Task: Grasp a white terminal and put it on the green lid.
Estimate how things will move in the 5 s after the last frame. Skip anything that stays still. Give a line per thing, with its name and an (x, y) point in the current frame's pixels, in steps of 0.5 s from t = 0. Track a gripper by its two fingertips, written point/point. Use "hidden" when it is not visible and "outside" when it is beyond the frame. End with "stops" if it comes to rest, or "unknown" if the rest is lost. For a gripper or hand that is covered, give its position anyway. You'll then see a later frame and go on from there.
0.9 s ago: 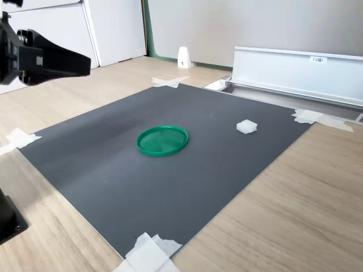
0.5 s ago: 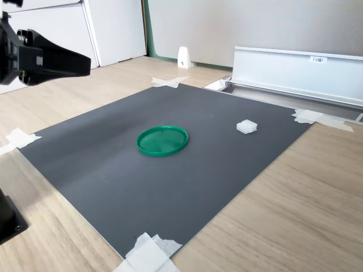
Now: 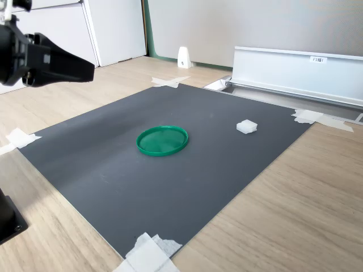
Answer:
white terminal block: (247, 126) (247, 126) (247, 126) (247, 126) (247, 126) (247, 126) (247, 126) (247, 126) (247, 126) (212, 101) (176, 76)
gripper: (87, 69)/(87, 69) (119, 61)/(119, 61) (141, 50)/(141, 50) (164, 50)/(197, 53) (197, 30)/(232, 38) (229, 79)/(261, 92) (235, 103)/(266, 116) (233, 111)/(262, 124) (233, 119)/(260, 133) (235, 114)/(251, 120) (172, 73)/(191, 73)

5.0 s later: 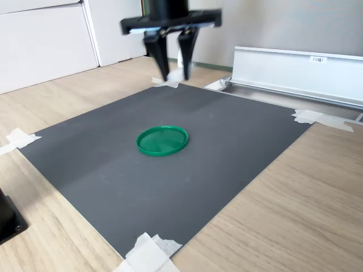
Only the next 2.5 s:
white terminal block: (176, 76) (168, 106) (162, 129) (162, 137) stops
gripper: (172, 73)/(191, 73) (154, 119)/(173, 118) (154, 129)/(173, 129) (143, 133)/(177, 132) (141, 38)/(168, 31) outside

